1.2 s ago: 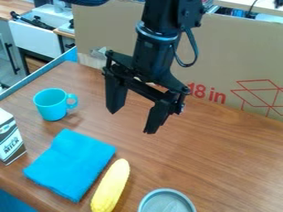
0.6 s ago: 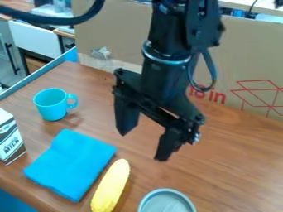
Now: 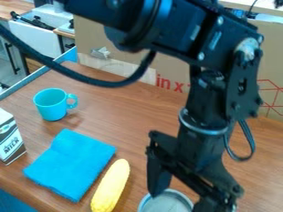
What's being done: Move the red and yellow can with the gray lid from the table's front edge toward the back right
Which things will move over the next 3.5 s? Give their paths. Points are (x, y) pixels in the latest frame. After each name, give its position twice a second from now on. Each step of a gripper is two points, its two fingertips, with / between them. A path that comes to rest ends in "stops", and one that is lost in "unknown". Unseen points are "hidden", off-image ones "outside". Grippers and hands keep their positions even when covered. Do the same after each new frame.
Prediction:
red and yellow can with gray lid: (167, 207) (167, 207) (168, 208) (175, 203) (190, 182) (208, 149) (210, 146) (210, 146)
black robot gripper: (154, 196)/(195, 210) outside outside outside outside (169, 165)/(200, 180) (153, 160)/(185, 179) (149, 151)/(185, 179)

